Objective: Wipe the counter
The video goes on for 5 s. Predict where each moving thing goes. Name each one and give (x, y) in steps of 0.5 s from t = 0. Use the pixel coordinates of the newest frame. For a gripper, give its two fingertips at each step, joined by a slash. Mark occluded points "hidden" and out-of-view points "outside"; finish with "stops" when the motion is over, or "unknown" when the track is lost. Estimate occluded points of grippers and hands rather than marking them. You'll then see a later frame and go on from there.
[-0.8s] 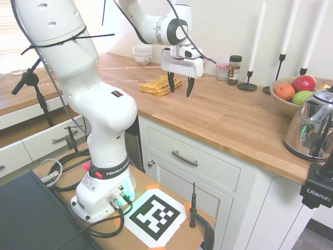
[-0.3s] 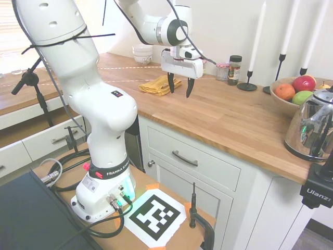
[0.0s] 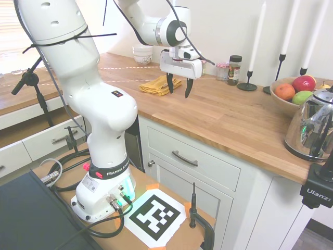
yellow cloth: (160, 85) (160, 85) (160, 85) (160, 85) (160, 85) (160, 85) (160, 85) (161, 86) (163, 86) (164, 87) (172, 90)
gripper: (186, 95)/(173, 91) (180, 85)/(167, 82) (174, 76)/(162, 74) (170, 76)/(159, 74) (170, 82)/(159, 80) (170, 85)/(158, 83) (169, 85)/(158, 83) (167, 86)/(160, 84) (167, 86)/(163, 85) (165, 86)/(164, 86) (172, 88)/(170, 88)

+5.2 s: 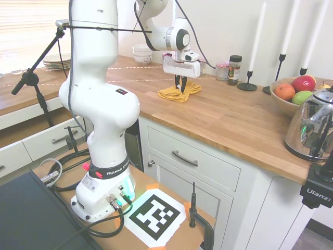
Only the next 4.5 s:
yellow cloth: (180, 92) (197, 97) (224, 106) (235, 109) (225, 105) (195, 97) (172, 91) (158, 87) (156, 85) (155, 85)
gripper: (179, 90)/(178, 90) (201, 96)/(200, 96) (227, 105)/(225, 105) (237, 108)/(235, 108) (231, 105)/(229, 105) (201, 97)/(199, 96) (169, 89)/(168, 89) (160, 85)/(158, 85) (158, 84)/(157, 84) (157, 84)/(155, 84)

